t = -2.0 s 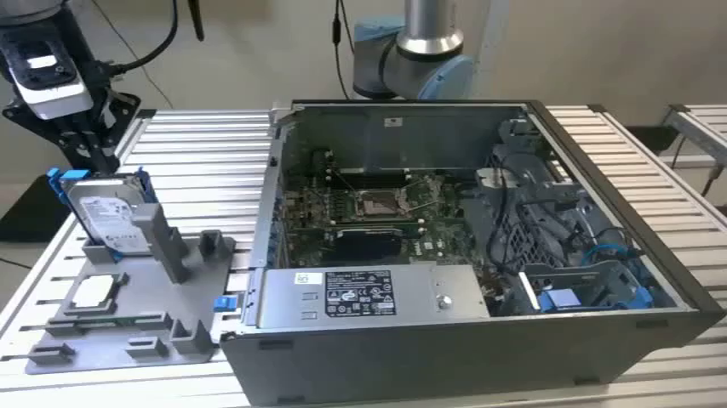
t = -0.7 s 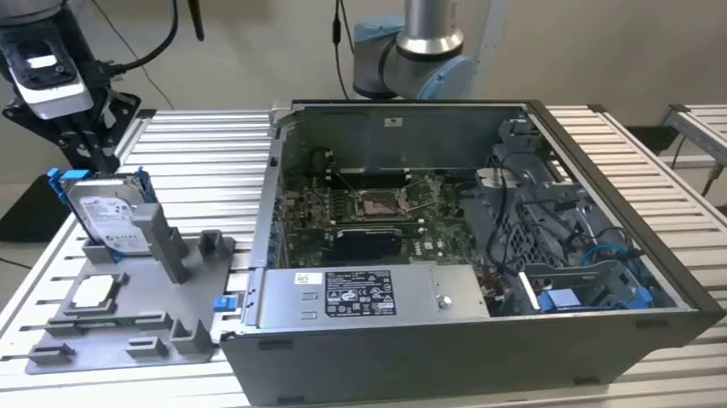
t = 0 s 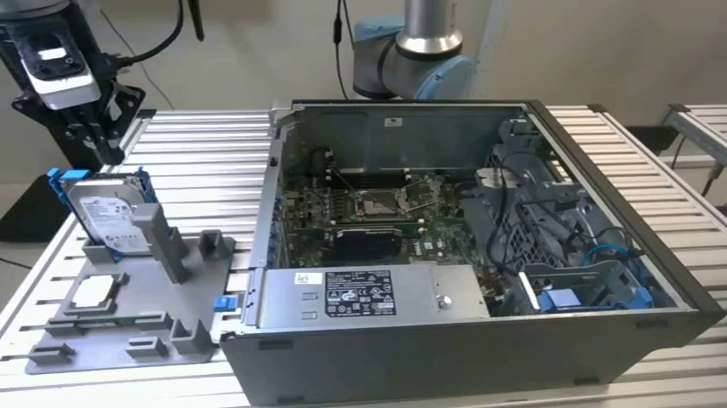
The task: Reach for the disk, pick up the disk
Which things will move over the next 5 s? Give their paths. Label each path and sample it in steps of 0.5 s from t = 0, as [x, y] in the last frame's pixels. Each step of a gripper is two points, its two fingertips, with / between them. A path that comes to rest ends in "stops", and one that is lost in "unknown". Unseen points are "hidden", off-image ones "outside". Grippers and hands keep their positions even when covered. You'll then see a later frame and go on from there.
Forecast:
gripper: [131, 172]/[131, 172] [122, 169]/[122, 169] [106, 168]/[106, 168] [95, 169]/[95, 169] [89, 172]/[89, 172] [83, 175]/[83, 175] stops

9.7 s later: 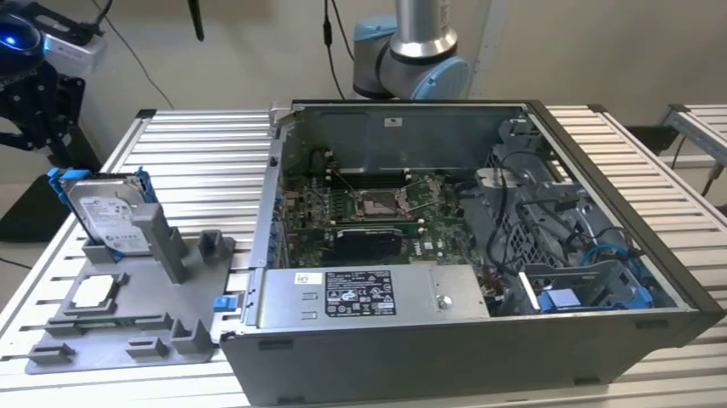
gripper: [77, 178]/[77, 178] [77, 179]/[77, 179] [76, 179]/[76, 179] [76, 180]/[76, 180] [76, 180]/[76, 180] [77, 180]/[77, 180] [85, 149]/[57, 197] [85, 149]/[57, 197] [85, 149]/[58, 197] [85, 150]/[58, 199] [89, 155]/[63, 203]

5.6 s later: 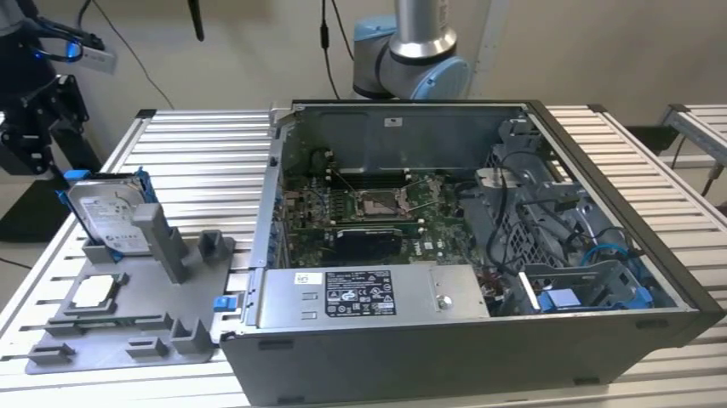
gripper: [93, 158]/[68, 207] [96, 161]/[73, 210] [99, 166]/[77, 215] [101, 171]/[81, 220] [104, 176]/[85, 225] [106, 180]/[89, 228] [107, 184]/[91, 231] [109, 187]/[94, 235] [111, 190]/[97, 238] stops

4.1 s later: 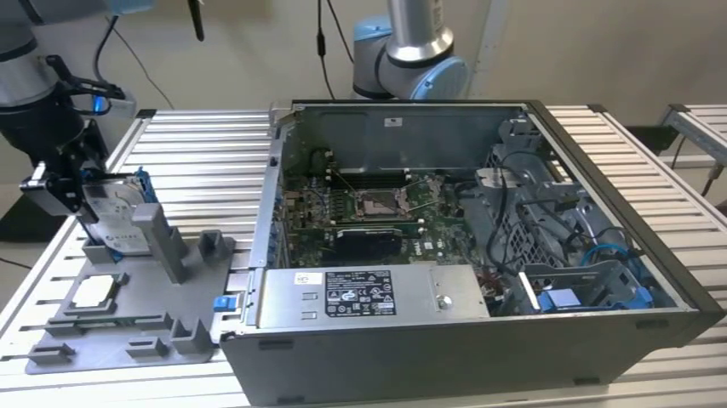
gripper: [112, 190]/[97, 238] [113, 193]/[98, 240] [113, 194]/[99, 242] [114, 195]/[100, 243] [113, 206]/[104, 235] [111, 224]/[111, 224] stops

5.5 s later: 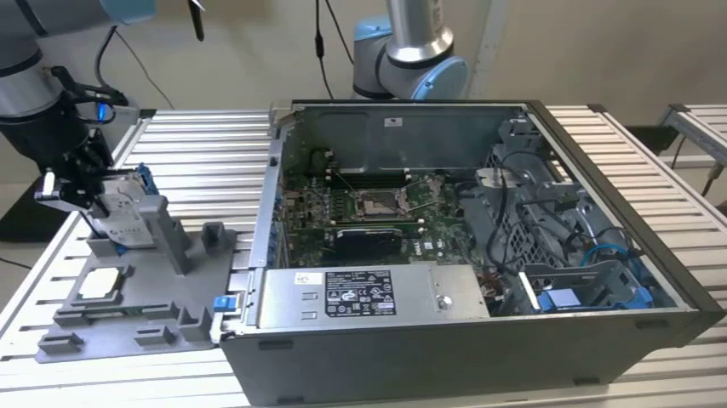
hard disk in blue caddy: [118, 209] [118, 209] [117, 207] [116, 205] [113, 201] [111, 196] [108, 192] [106, 188] [104, 184] [102, 180] [98, 176]
gripper: [113, 220]/[113, 220] [113, 220]/[113, 220] [112, 219]/[112, 219] [109, 214]/[109, 214] [106, 209]/[106, 209] [104, 205]/[104, 205] [102, 201]/[102, 201] [99, 196]/[99, 196] [97, 192]/[97, 192] [95, 190]/[95, 190] [94, 187]/[94, 187]

